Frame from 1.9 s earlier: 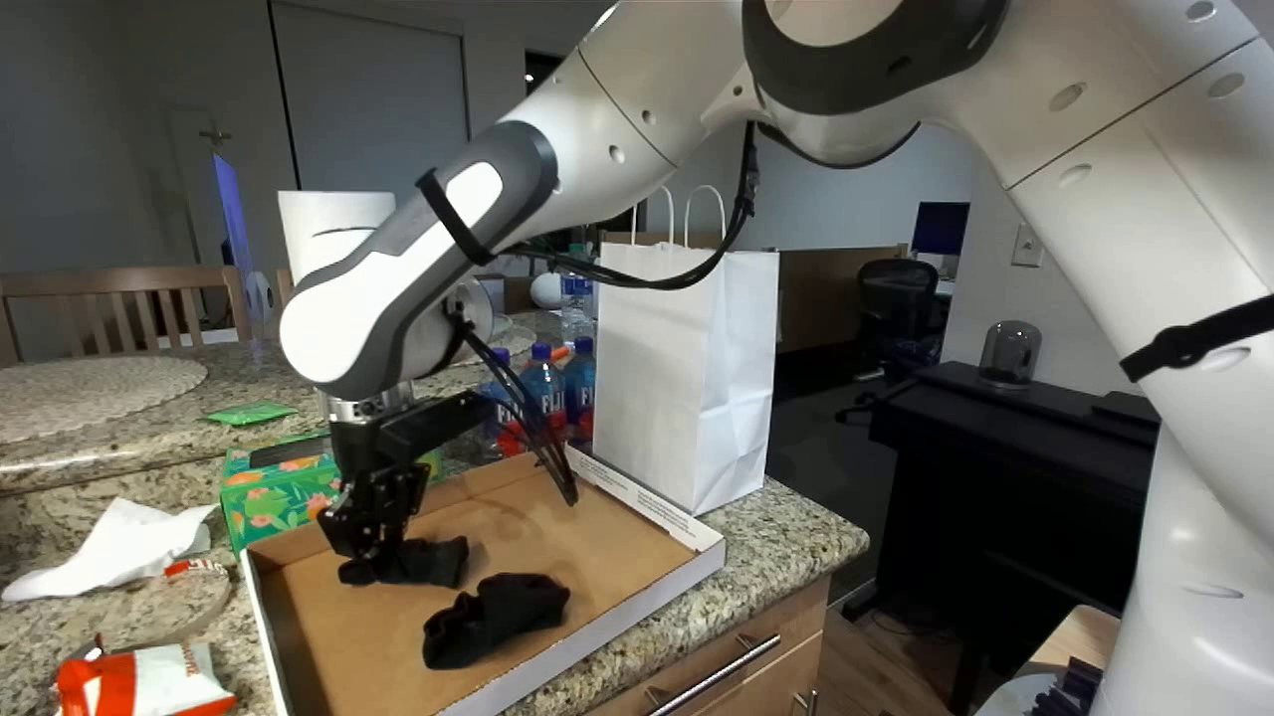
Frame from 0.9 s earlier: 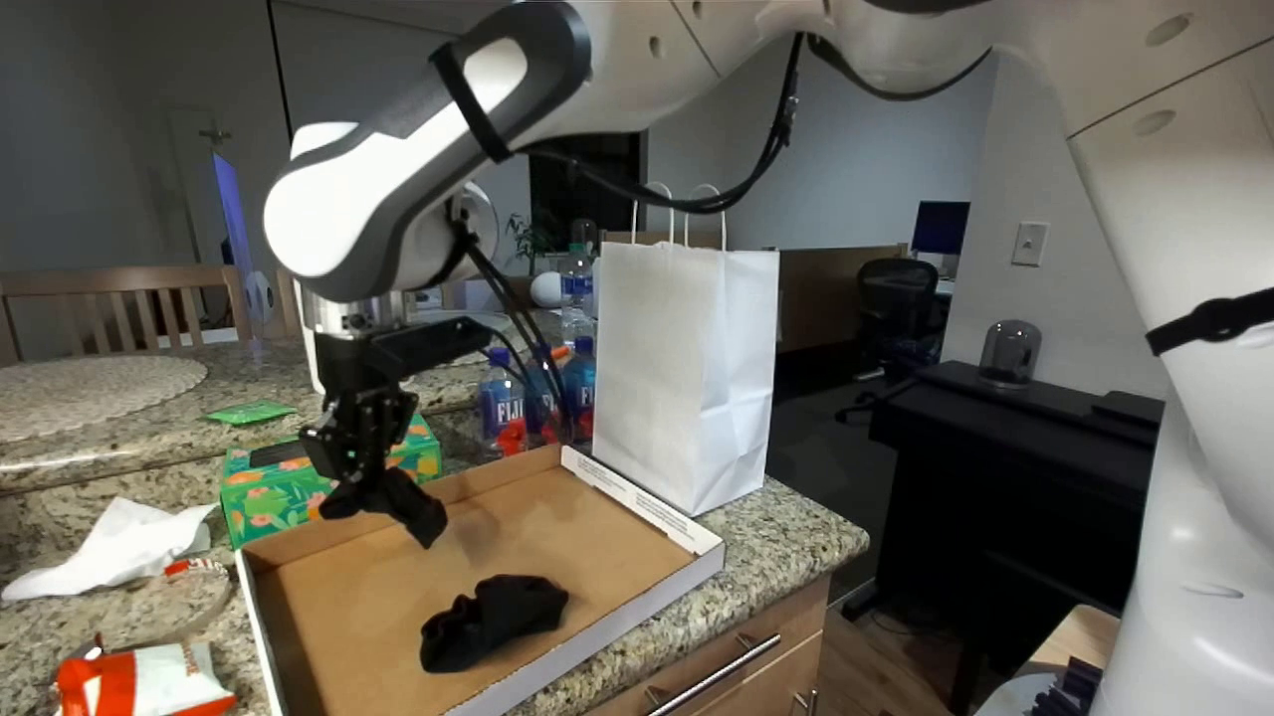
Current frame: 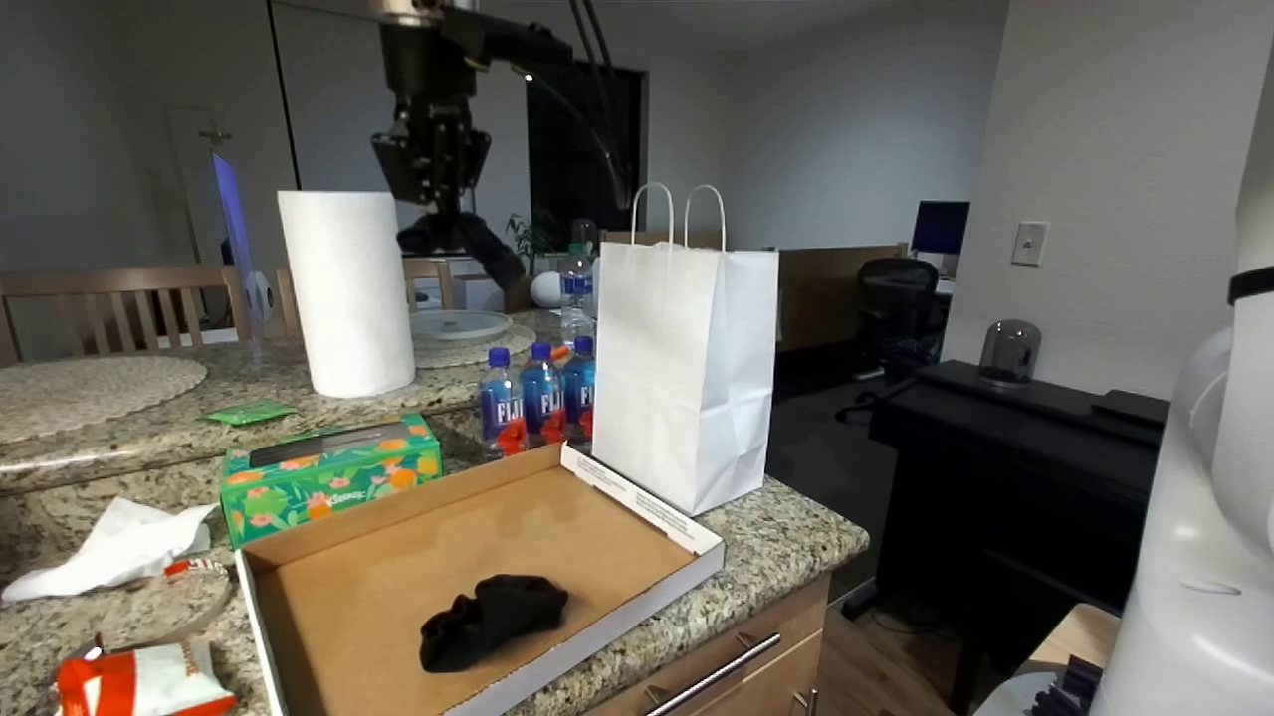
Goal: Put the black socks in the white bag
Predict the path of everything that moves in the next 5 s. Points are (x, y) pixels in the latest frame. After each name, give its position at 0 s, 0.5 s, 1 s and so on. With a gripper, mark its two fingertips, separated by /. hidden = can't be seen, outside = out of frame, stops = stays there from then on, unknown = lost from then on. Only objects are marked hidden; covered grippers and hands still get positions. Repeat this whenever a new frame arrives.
small black sock: (466, 243) (512, 150) (613, 109) (676, 136) (689, 198) (677, 241) hidden hidden hidden hidden hidden
gripper: (452, 233)/(445, 235) (507, 148)/(500, 149) (604, 101)/(596, 100) (678, 127)/(671, 125) (698, 187)/(690, 186) (698, 191)/(674, 188) (697, 163)/(642, 153) (605, 140)/(534, 128) (520, 245)/(451, 252) (483, 416)/(425, 451) (456, 514)/(394, 557)

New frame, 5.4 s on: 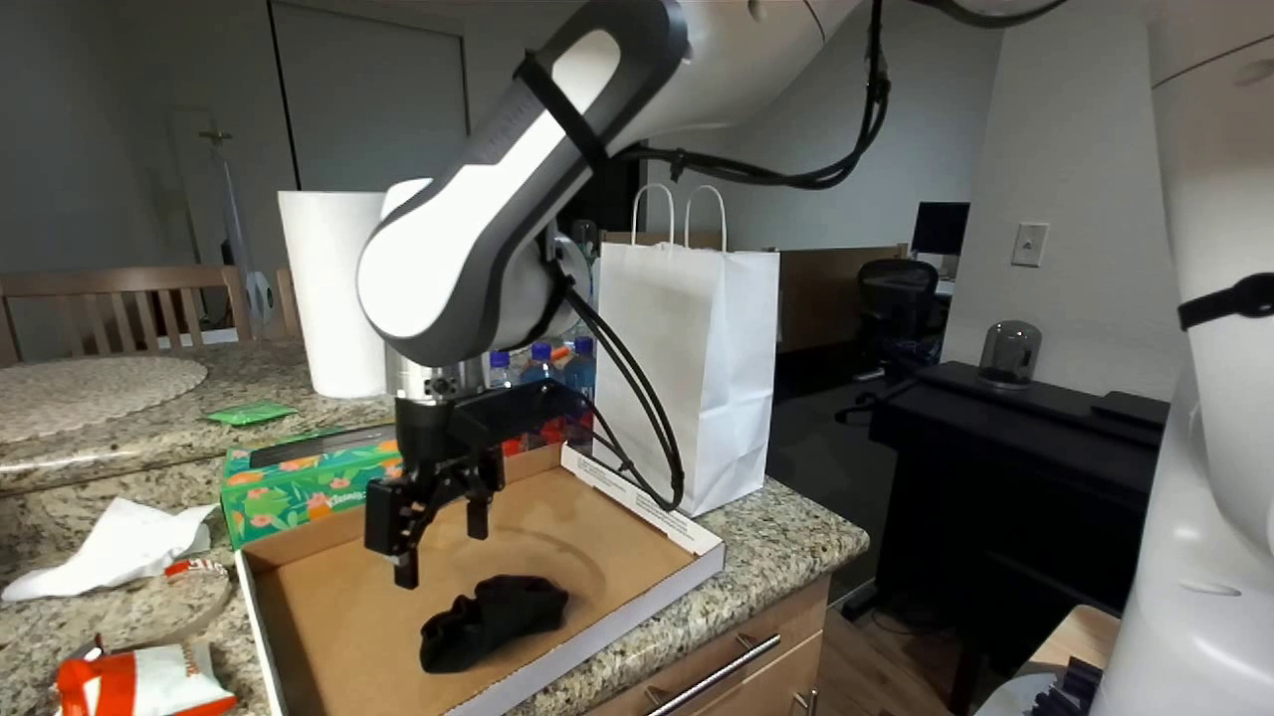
bunched black sock: (492, 621) (492, 621) (490, 622) (486, 626) (481, 623) (452, 528) (441, 332) (512, 259) (595, 206) (673, 157) hidden
gripper: (475, 538)/(410, 583) (509, 585)/(442, 633) (518, 605)/(461, 648) (511, 617)/(487, 635) (506, 615)/(500, 619) (477, 522)/(471, 526) (460, 327)/(455, 329) (512, 158)/(506, 157) (611, 132)/(606, 130) (687, 163)/(682, 161) (703, 199)/(694, 196)

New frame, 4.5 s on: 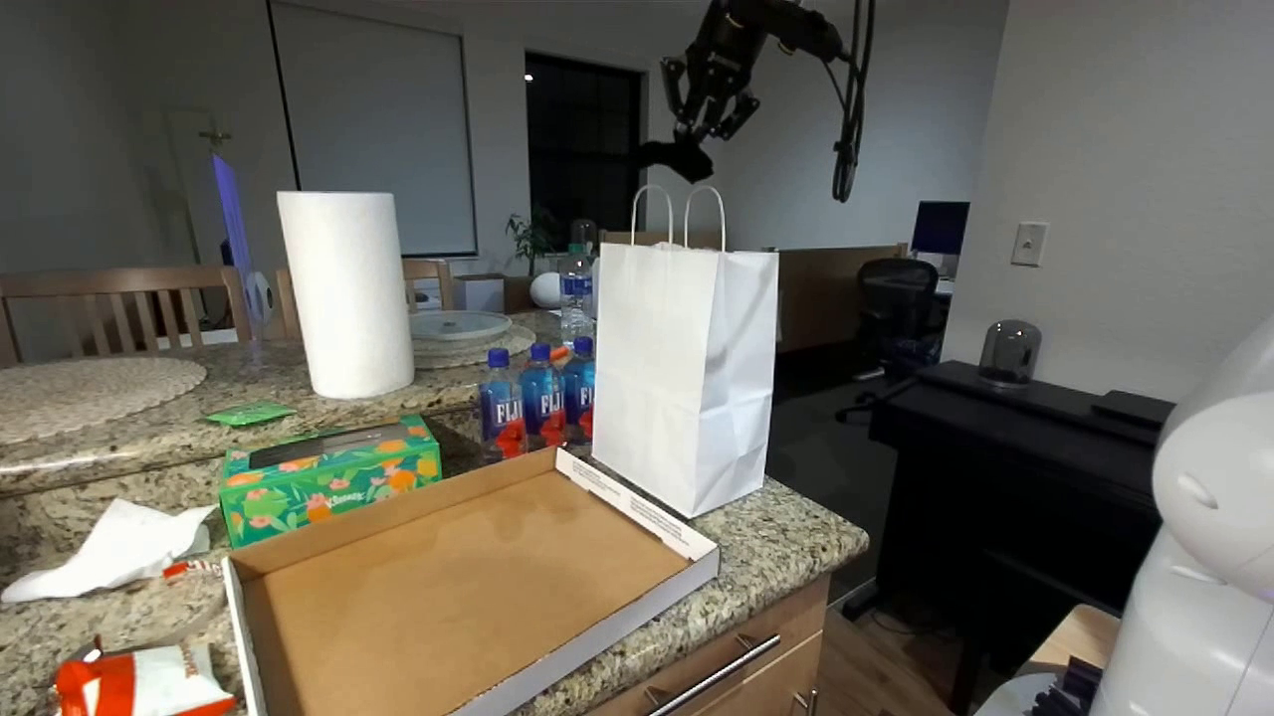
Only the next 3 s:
gripper: (684, 159)/(679, 158) (703, 198)/(696, 196) (715, 203)/(679, 190) (714, 160)/(651, 141) (634, 154)/(563, 143) (567, 253)/(507, 259) (561, 277)/(503, 288)

